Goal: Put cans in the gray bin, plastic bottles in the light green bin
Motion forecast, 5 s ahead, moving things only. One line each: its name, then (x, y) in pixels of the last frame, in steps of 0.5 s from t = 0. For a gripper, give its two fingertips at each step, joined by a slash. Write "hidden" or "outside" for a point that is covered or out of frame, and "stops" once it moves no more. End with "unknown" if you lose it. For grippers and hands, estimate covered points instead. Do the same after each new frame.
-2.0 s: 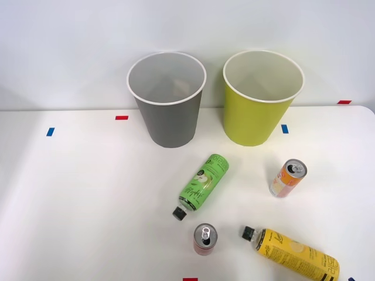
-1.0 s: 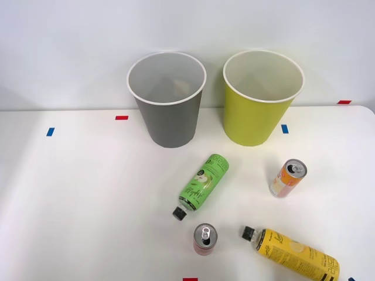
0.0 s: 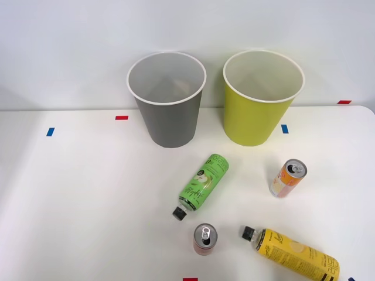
robot's right gripper: outside outside outside outside outside outside/(341, 277) (288, 277)/(328, 248) (291, 277)/(319, 238) (281, 271)/(303, 229) (280, 276)/(300, 233) (272, 263)/(290, 222)

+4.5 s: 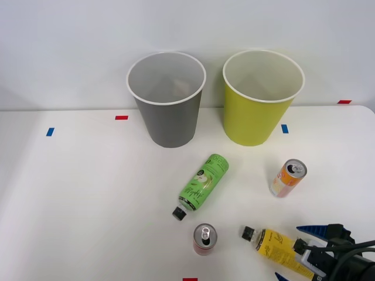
yellow plastic bottle with black cap: (294, 254) (294, 254) (294, 254) (294, 254) (294, 254) (294, 254) (294, 251) (294, 249) (268, 235) (260, 201) (258, 156)
robot's right gripper: (280, 275)/(300, 233) (271, 263)/(289, 222) (266, 260)/(283, 220) (265, 260)/(282, 221) (267, 263)/(283, 223) (264, 258)/(279, 221) (268, 249)/(277, 226) (269, 240)/(272, 233) (243, 219)/(248, 213) (240, 183)/(247, 178) (242, 137)/(250, 132)

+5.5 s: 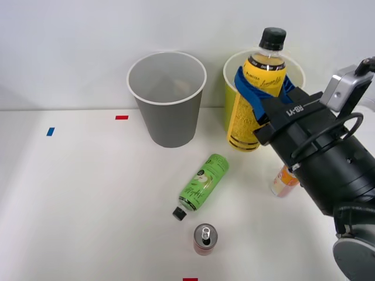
yellow plastic bottle with black cap: (258, 94) (269, 51) (269, 20) (260, 20) (260, 24) (252, 78) (261, 105) (255, 98) (258, 101) stops
robot's right gripper: (246, 67)/(254, 65) (265, 19)/(273, 19) outside outside outside (240, 12)/(281, 7) (264, 49)/(310, 36) (301, 114)/(353, 98) (325, 168)/outside (325, 205)/outside (323, 221)/(373, 223)

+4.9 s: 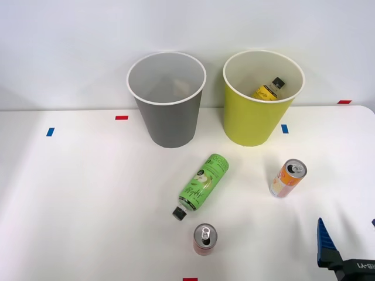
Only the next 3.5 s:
robot's right gripper: (324, 221)/(373, 222) (315, 222)/(363, 223) (296, 240)/(343, 232) (289, 274)/(340, 263) outside/(331, 279) outside stops

